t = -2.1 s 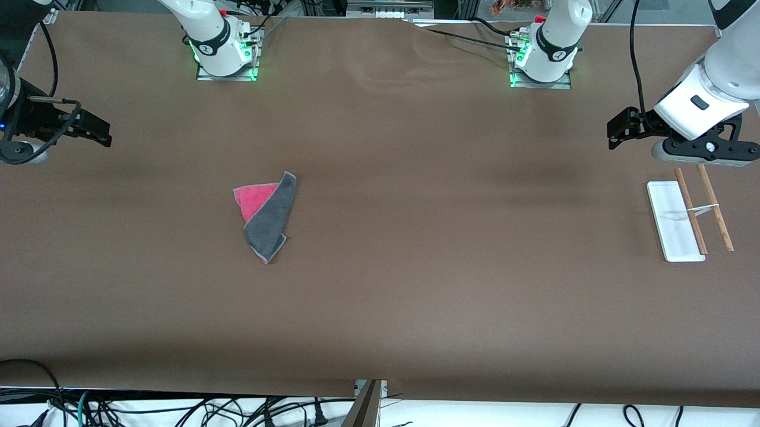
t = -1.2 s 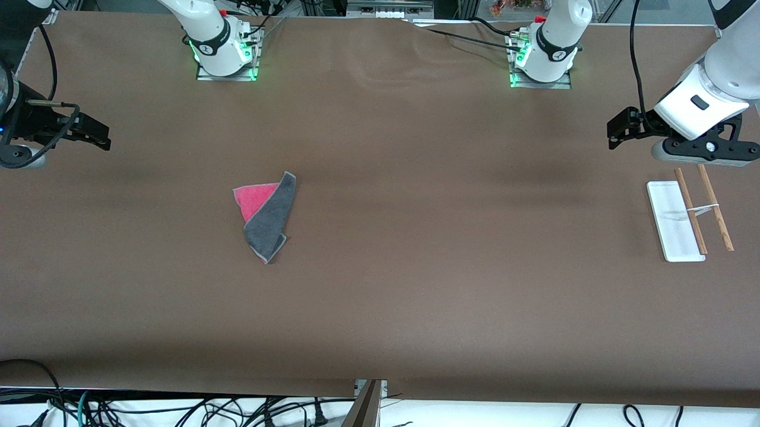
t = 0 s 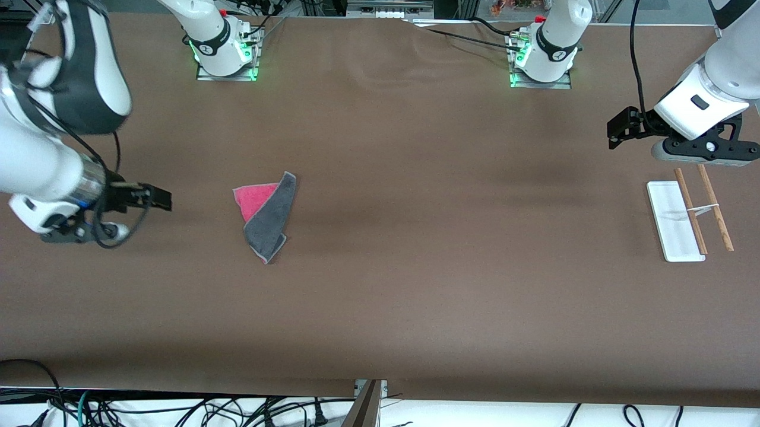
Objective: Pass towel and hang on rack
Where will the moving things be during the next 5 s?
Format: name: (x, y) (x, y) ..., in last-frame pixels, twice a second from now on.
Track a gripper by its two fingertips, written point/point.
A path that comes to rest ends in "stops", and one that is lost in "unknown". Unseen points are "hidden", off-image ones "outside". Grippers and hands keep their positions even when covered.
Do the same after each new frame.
robot's right gripper: (129, 210)/(169, 208) (182, 245)/(218, 240) (214, 253)/(244, 240) (231, 253)/(257, 236) (236, 254)/(259, 237) (239, 251)/(262, 234) (244, 247)/(264, 232) (254, 239)/(260, 234) (254, 240)/(259, 236) (256, 237)/(256, 237) (247, 240)/(247, 239)

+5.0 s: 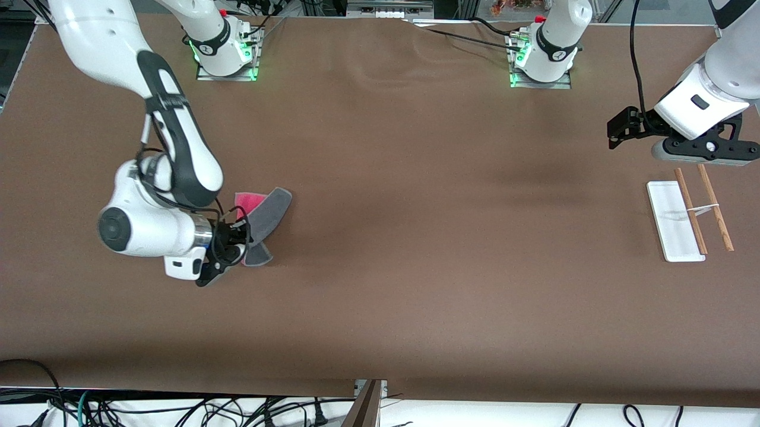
pink and grey towel: (260, 223) (267, 254) (334, 216) (389, 193) (418, 175) (431, 177) (430, 177) (429, 178) (433, 192) (439, 211) (446, 231)
robot's left gripper: (613, 144)/(662, 148) (613, 144)/(662, 148) (611, 140)/(660, 144) (577, 133)/(618, 140) (525, 144)/(555, 164) (495, 148)/(517, 179) (462, 182)/(474, 217) (441, 189)/(448, 218) (441, 203)/(442, 205) (442, 204)/(442, 205) (458, 202)/(459, 203)
robot's right gripper: (248, 240)/(249, 239) (267, 218)/(267, 218) (341, 183)/(342, 182) (405, 149)/(405, 148) (424, 146)/(424, 145) (434, 150)/(434, 149) (435, 151)/(435, 150) (435, 151)/(435, 150) (435, 151)/(435, 150) (434, 154)/(435, 149) (422, 171)/(435, 135)

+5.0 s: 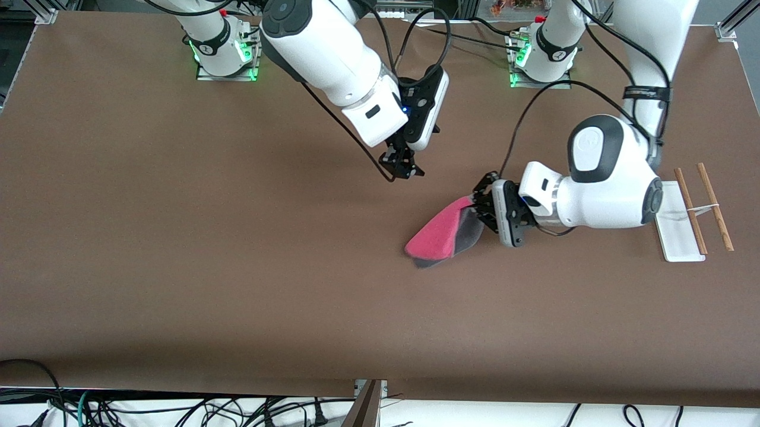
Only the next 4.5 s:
pink and grey towel: (446, 232) (522, 214) (639, 210) (681, 210) (699, 209) (702, 210) (695, 210) stops
robot's left gripper: (463, 202)/(463, 203) (547, 198)/(547, 199) (677, 192)/(677, 193) outside outside outside outside outside (725, 170)/outside (649, 158)/(697, 170)
robot's right gripper: (420, 173)/(434, 135) (370, 198)/(392, 156) (278, 244)/(310, 205) (112, 228)/(158, 199) (49, 193)/(101, 179) (33, 146)/(87, 144) (37, 143)/(89, 144) (37, 142)/(88, 141) (39, 142)/(89, 141) (44, 143)/(94, 142)

